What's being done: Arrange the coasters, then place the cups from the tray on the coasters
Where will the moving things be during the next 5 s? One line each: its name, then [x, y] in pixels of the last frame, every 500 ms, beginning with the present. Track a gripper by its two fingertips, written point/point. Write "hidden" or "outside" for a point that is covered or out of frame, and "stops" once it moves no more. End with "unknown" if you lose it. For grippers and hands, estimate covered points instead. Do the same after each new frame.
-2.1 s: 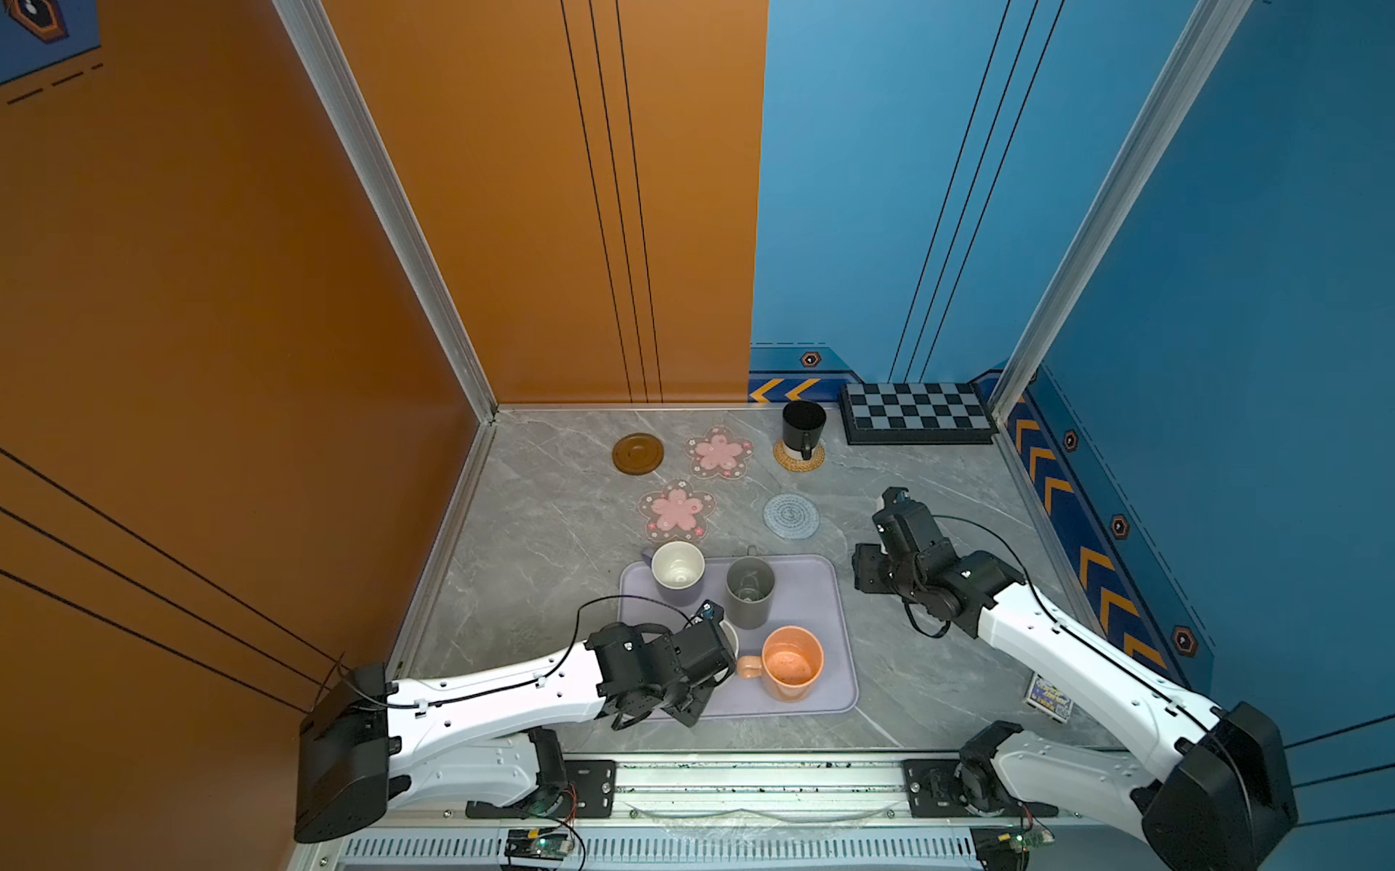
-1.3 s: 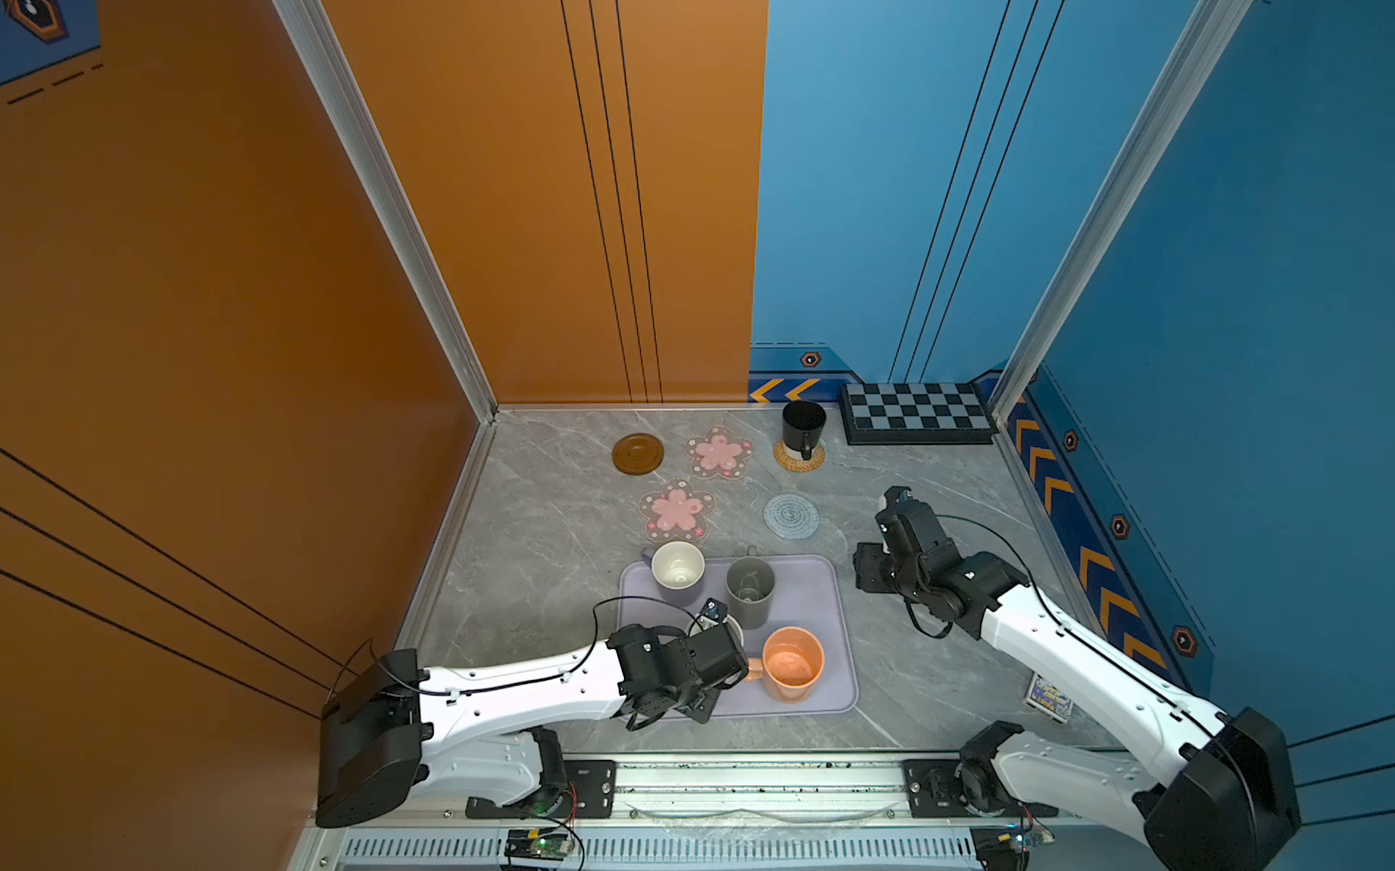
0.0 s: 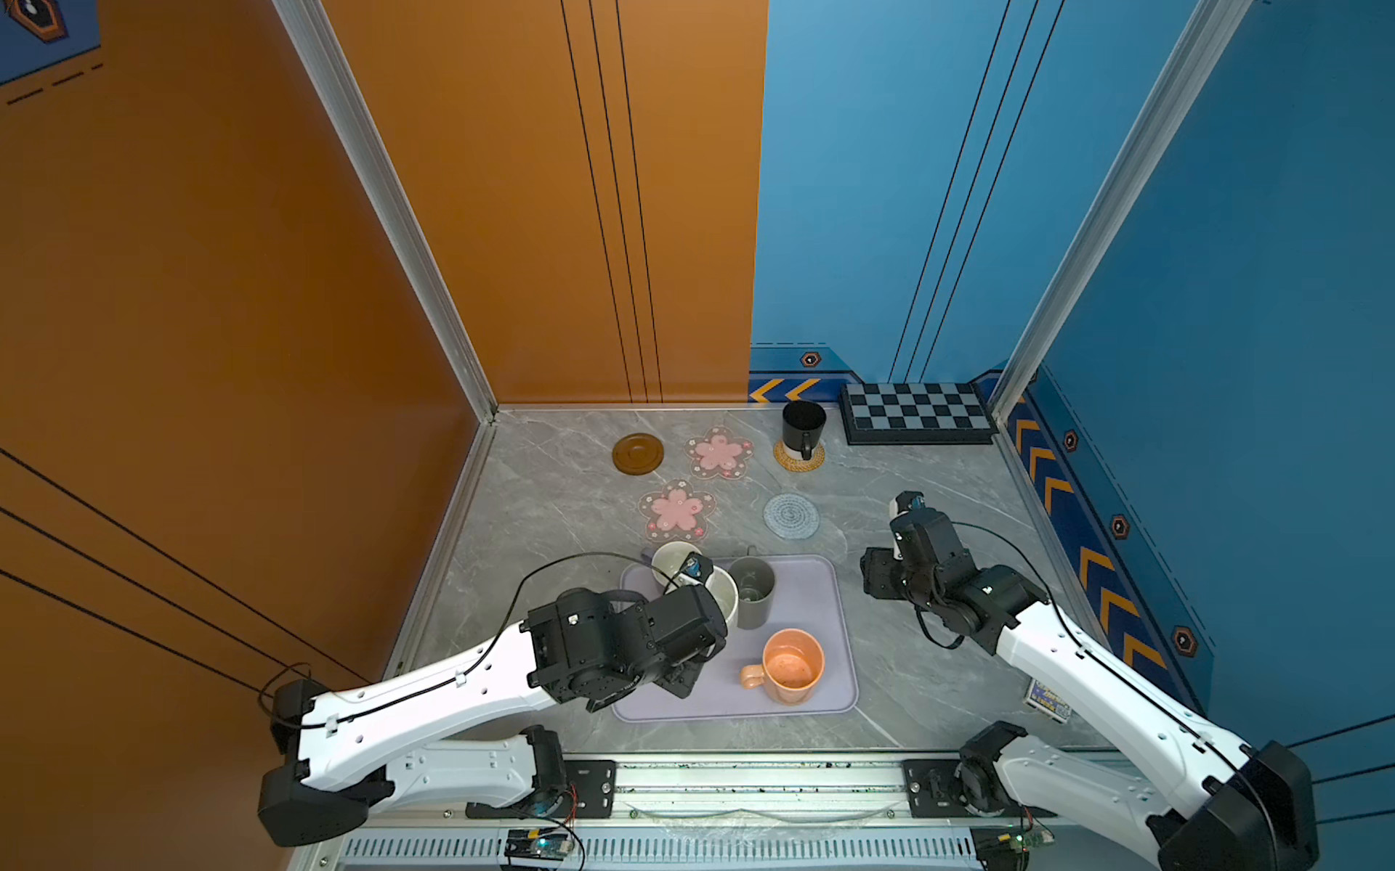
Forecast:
white mug: [711, 603] [697, 536] [712, 473] [728, 427] [728, 416] [722, 406] [709, 404] [711, 418] hidden hidden [713, 429]
robot's left gripper: [681, 641]/[690, 646] [663, 565]/[673, 569] [695, 498]/[704, 500] [729, 449]/[737, 450] [719, 438]/[726, 439] [707, 424]/[714, 425] [698, 423]/[706, 424] [705, 442]/[712, 442] stops
robot's right gripper: [862, 563]/[896, 565] [868, 559]/[902, 562] [865, 559]/[898, 567] [870, 554]/[904, 565] [861, 547]/[896, 557] [846, 541]/[881, 548] stops

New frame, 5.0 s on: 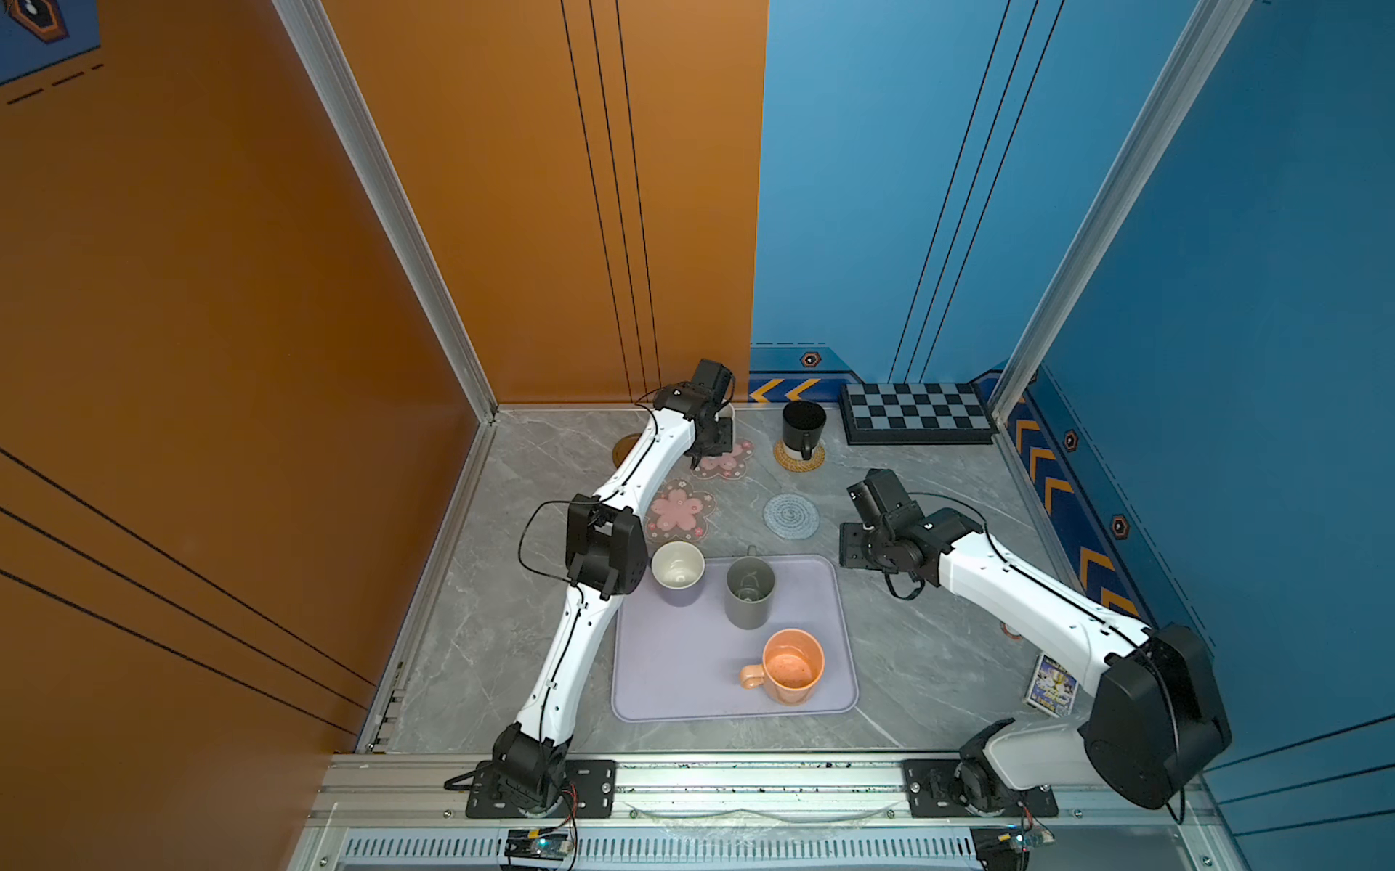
robot's left gripper: [710, 447]/[718, 447] [711, 453]/[718, 453] [711, 453]/[718, 453] [710, 450]/[723, 450] [712, 454]/[725, 453] [718, 460]/[732, 459] [707, 453]/[723, 452] [670, 461]/[688, 462] [628, 519]/[647, 522] [624, 529]/[644, 531] [704, 523]/[721, 526]

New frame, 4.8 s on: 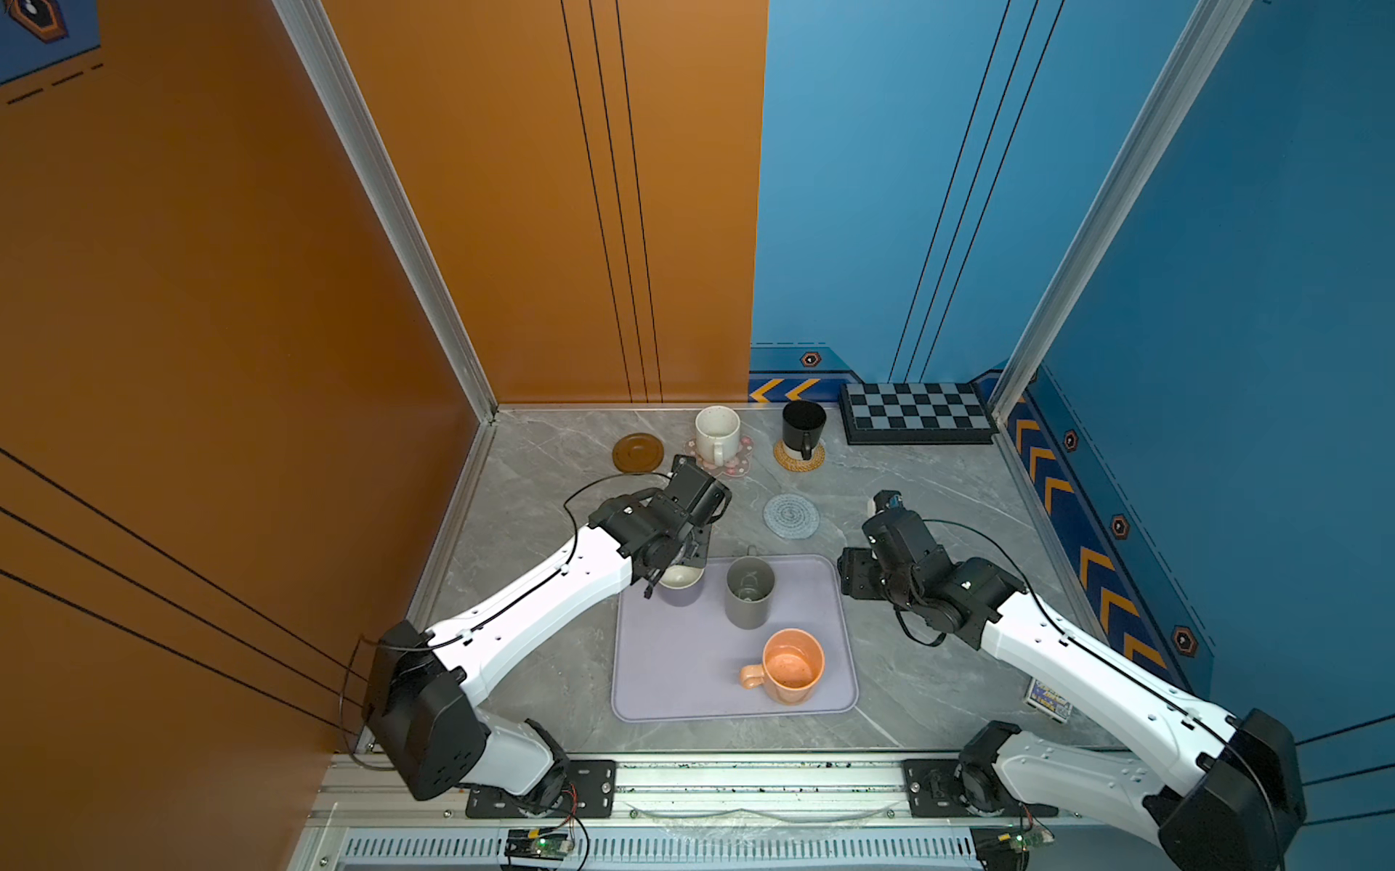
gray mug: [750, 590] [750, 590] [745, 599] [740, 613] [736, 626] [730, 634] [727, 638] stops
robot's left gripper: [672, 535]/[691, 538] [741, 521]/[756, 523] [737, 546]/[751, 549] [725, 560]/[739, 562] [707, 581]/[722, 582] [689, 599]/[704, 600] [674, 623]/[690, 624] [677, 646]/[694, 647] [667, 657]/[685, 660] [677, 668]/[698, 682] [689, 659]/[710, 675]
robot's right gripper: [839, 564]/[876, 566] [840, 571]/[877, 573] [840, 572]/[877, 574] [840, 572]/[877, 574] [838, 575]/[875, 576] [831, 580]/[868, 580] [824, 578]/[861, 578] [812, 581]/[849, 578] [804, 571]/[841, 567] [812, 546]/[849, 544] [831, 547]/[870, 543]

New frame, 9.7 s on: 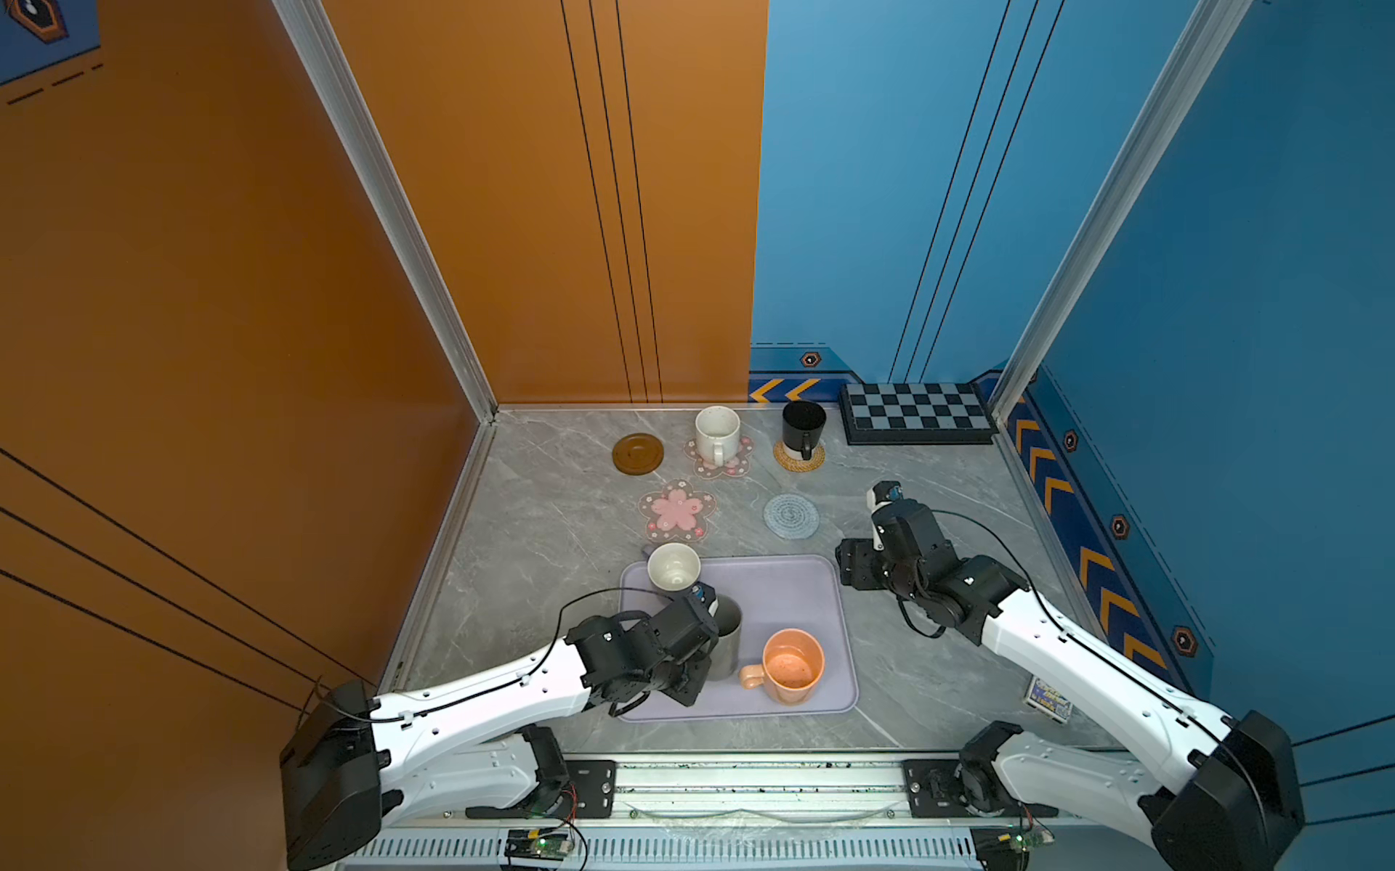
gray mug: [717, 634] [715, 635] [713, 636] [710, 632] [707, 617] [695, 592] [665, 558] [650, 523] [645, 485] [638, 459] [635, 440]
robot's left gripper: [691, 664]/[698, 668] [690, 667]/[700, 673] [696, 665]/[702, 668] [692, 662]/[697, 666] [690, 645]/[695, 648] [676, 621]/[682, 624] [650, 587]/[657, 589] [643, 560]/[649, 561] [643, 519]/[649, 520] [638, 491]/[644, 491] [635, 471]/[641, 471]
robot's right gripper: [837, 552]/[878, 552] [842, 552]/[883, 552] [846, 550]/[887, 552] [847, 550]/[888, 551] [848, 549]/[890, 551] [850, 549]/[891, 551] [851, 552]/[892, 555] [853, 542]/[893, 547] [852, 520]/[892, 526] [855, 511]/[896, 518] [867, 504]/[909, 513]

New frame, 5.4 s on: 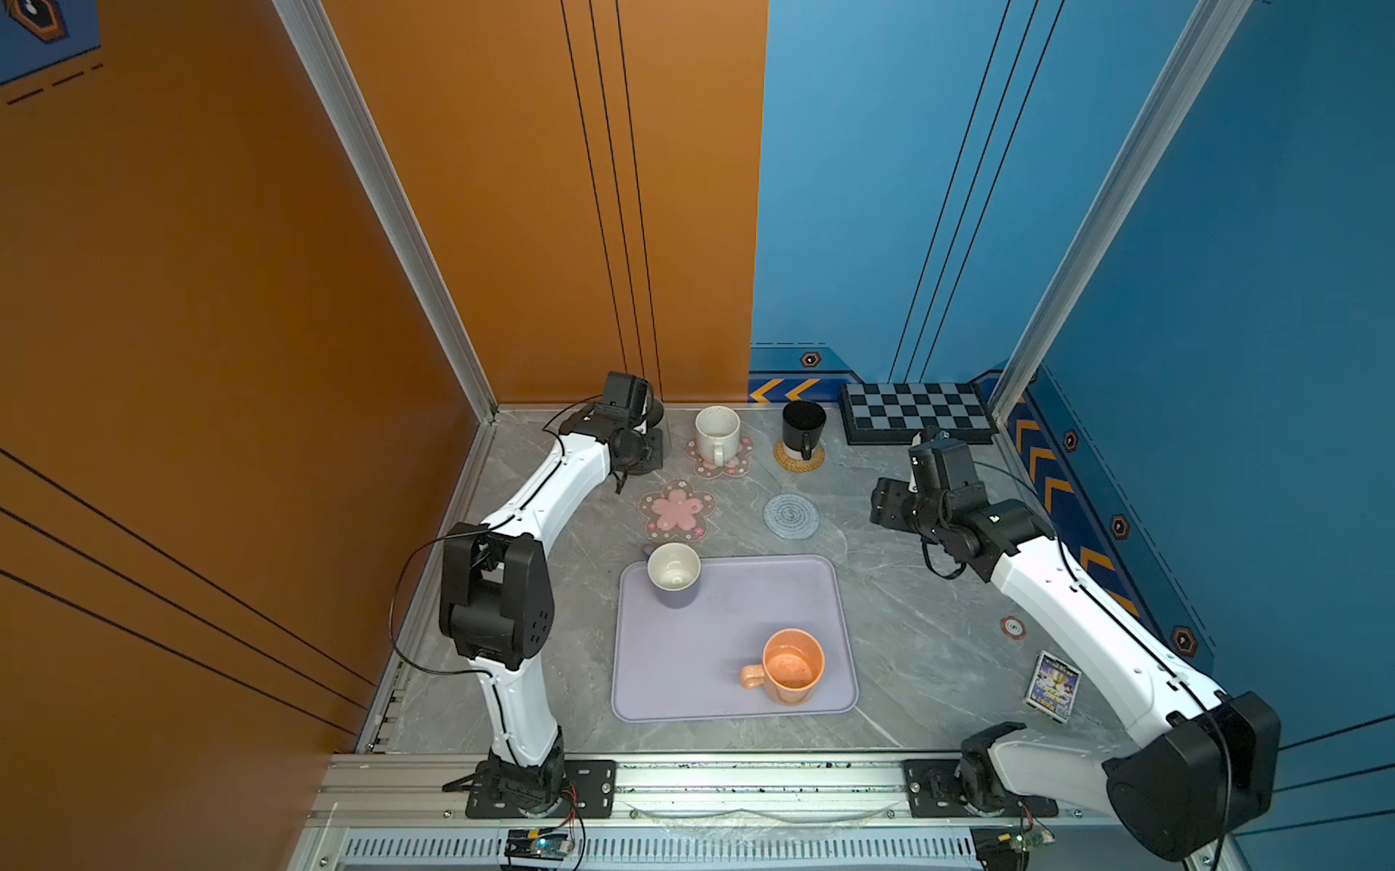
robot's right gripper: [874, 496]/[916, 504] [863, 483]/[905, 490] [849, 476]/[889, 483] [842, 472]/[880, 479] stops

